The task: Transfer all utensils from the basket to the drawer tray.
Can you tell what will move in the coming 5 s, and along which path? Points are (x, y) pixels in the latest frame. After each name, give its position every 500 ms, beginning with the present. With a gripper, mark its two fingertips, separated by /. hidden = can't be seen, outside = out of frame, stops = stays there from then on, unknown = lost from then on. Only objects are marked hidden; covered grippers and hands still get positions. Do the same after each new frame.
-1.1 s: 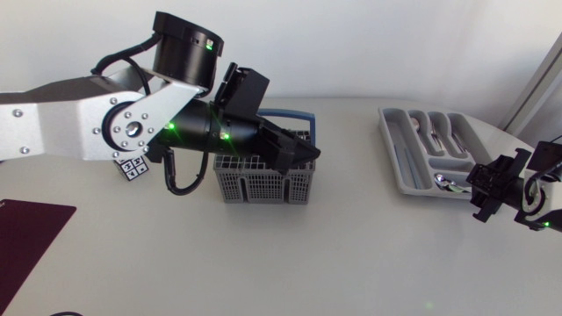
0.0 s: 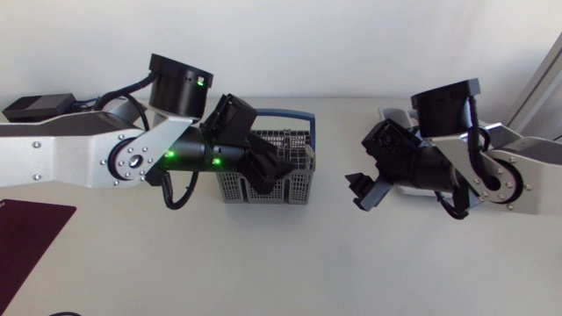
cream plastic utensil: (305, 162) (305, 162) (305, 162) hidden hidden hidden hidden hidden (306, 158) (309, 153) (311, 149)
robot's left gripper: (278, 148)/(298, 168) (282, 140)/(299, 169) (299, 131)/(302, 164) (308, 133)/(302, 159) (311, 137)/(306, 152) (312, 143)/(309, 150) (312, 142)/(309, 149) (311, 138)/(308, 146) (312, 133)/(309, 141) (315, 120)/(312, 128) (315, 125)/(315, 125)
robot's right gripper: (346, 180)/(369, 154) (330, 181)/(353, 158) (331, 186)/(354, 162) (328, 185)/(350, 161) (326, 186)/(348, 162) (326, 188)/(347, 164) (327, 189)/(348, 165) (327, 191)/(348, 168) (328, 195)/(349, 172) stops

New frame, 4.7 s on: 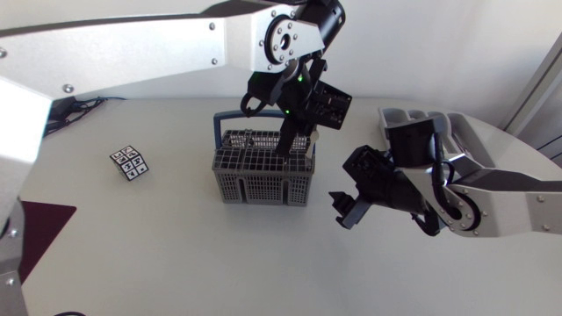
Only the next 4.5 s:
cream plastic utensil: (310, 150) (311, 147) (314, 140) (318, 133) (326, 140) (337, 157) (345, 171) (341, 170) (338, 169) (335, 168)
robot's left gripper: (314, 127)/(314, 127) (315, 125)/(315, 125) (317, 117)/(317, 117) (314, 99)/(314, 99) (312, 119)/(312, 119) (311, 125)/(311, 125) (323, 142)/(323, 142) (315, 143)/(315, 143) (313, 147)/(313, 147) (316, 150)/(316, 150)
robot's right gripper: (329, 196)/(350, 172) (329, 196)/(350, 172) (329, 199)/(349, 174) (329, 199)/(349, 174) (335, 188)/(358, 161) (329, 180)/(357, 151) (325, 168)/(350, 143) (323, 175)/(340, 156) (324, 172)/(335, 160) (328, 169)/(331, 165)

